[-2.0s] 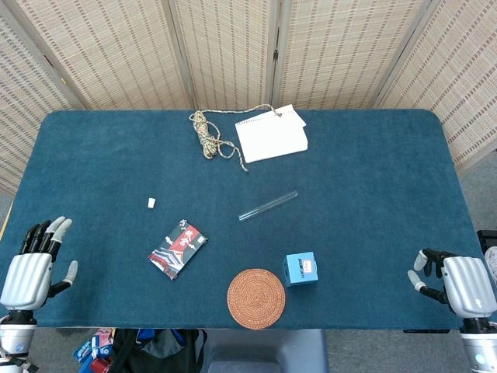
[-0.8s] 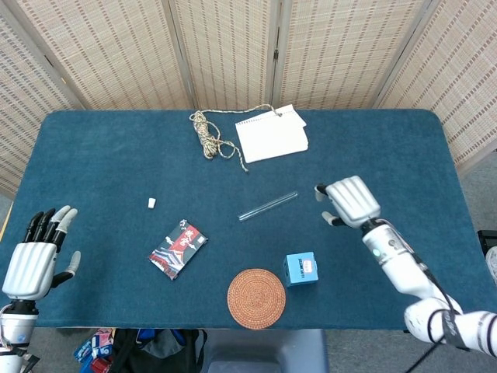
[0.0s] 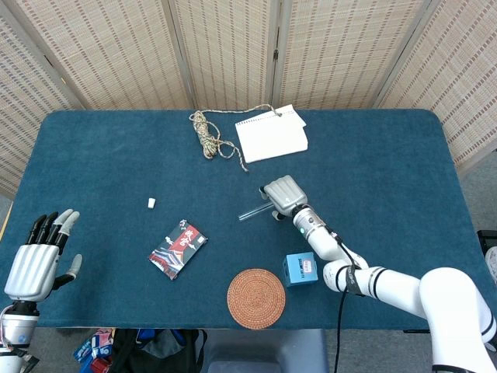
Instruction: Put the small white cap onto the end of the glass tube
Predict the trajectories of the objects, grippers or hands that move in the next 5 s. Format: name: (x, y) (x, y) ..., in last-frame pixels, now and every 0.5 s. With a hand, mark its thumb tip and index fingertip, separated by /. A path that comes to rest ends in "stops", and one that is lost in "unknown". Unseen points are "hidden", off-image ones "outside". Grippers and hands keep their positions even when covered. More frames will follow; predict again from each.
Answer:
clear glass tube: (268, 206) (268, 206) (268, 206) (268, 206) (270, 203) (285, 193) (335, 192) (348, 203) (350, 205) (352, 206) (354, 205)
left robot hand: (79, 256)/(78, 213) (78, 256)/(76, 214) (78, 257)/(76, 214) (78, 258)/(76, 215) (82, 252)/(82, 211) (97, 226)/(103, 191) (123, 208)/(134, 186) (136, 214)/(150, 193) (137, 216)/(150, 196) (137, 218)/(149, 199) (137, 223)/(150, 204)
right robot hand: (273, 213)/(264, 197) (268, 215)/(259, 200) (268, 214)/(261, 202) (267, 212)/(262, 203) (268, 209)/(265, 202) (282, 199)/(279, 192) (329, 199)/(327, 189) (341, 210)/(340, 199) (343, 212)/(341, 201) stops

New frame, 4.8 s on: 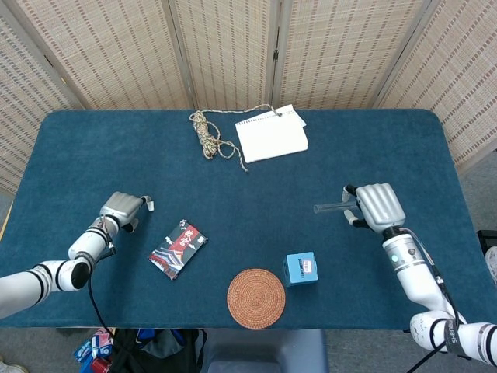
clear glass tube: (353, 205) (355, 206) (357, 205) (358, 206) (358, 207) (358, 207) (359, 207) (360, 208) (361, 208) (343, 209) (304, 207)
small white cap: (151, 206) (152, 211) (151, 211) (151, 211) (151, 211) (151, 211) (151, 211) (151, 211) (151, 208) (158, 197) (173, 194)
left robot hand: (137, 221)/(149, 201) (137, 228)/(151, 207) (138, 217)/(150, 192) (142, 212)/(149, 191) (146, 215)/(150, 199) (149, 218)/(152, 203) (148, 216)/(151, 204) (149, 214)/(151, 205) (150, 212)/(151, 203) (155, 201)/(156, 192) (169, 199)/(171, 188)
right robot hand: (346, 211)/(345, 200) (347, 212)/(346, 201) (349, 212)/(347, 201) (350, 212)/(348, 201) (350, 214)/(348, 202) (350, 214)/(348, 203) (351, 214)/(349, 203) (352, 214)/(350, 203) (352, 214)/(351, 203) (333, 215)/(332, 204) (293, 213)/(292, 203)

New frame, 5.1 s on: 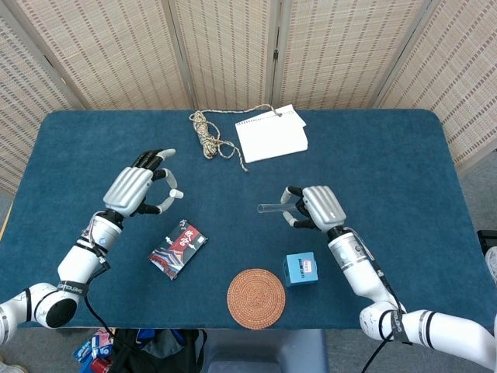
clear glass tube: (296, 207) (265, 204) (257, 201) (252, 202) (252, 201) (251, 203) (251, 202) (250, 200) (260, 192) (261, 200) (260, 207)
small white cap: (176, 194) (197, 192) (208, 197) (214, 197) (217, 198) (215, 198) (217, 199) (218, 201) (224, 198) (228, 201) (228, 206)
left robot hand: (172, 199)/(175, 187) (192, 197)/(195, 185) (203, 202)/(206, 190) (208, 203)/(211, 190) (212, 204)/(214, 191) (210, 203)/(213, 191) (213, 205)/(215, 192) (212, 207)/(214, 193) (190, 211)/(200, 159) (170, 214)/(176, 163) (161, 219)/(166, 169)
right robot hand: (284, 213)/(283, 202) (254, 210)/(252, 199) (245, 207)/(244, 196) (241, 207)/(239, 197) (238, 207)/(237, 196) (238, 207)/(237, 196) (235, 207)/(234, 196) (233, 206)/(233, 196) (251, 199)/(250, 190) (254, 206)/(253, 197) (253, 212)/(254, 203)

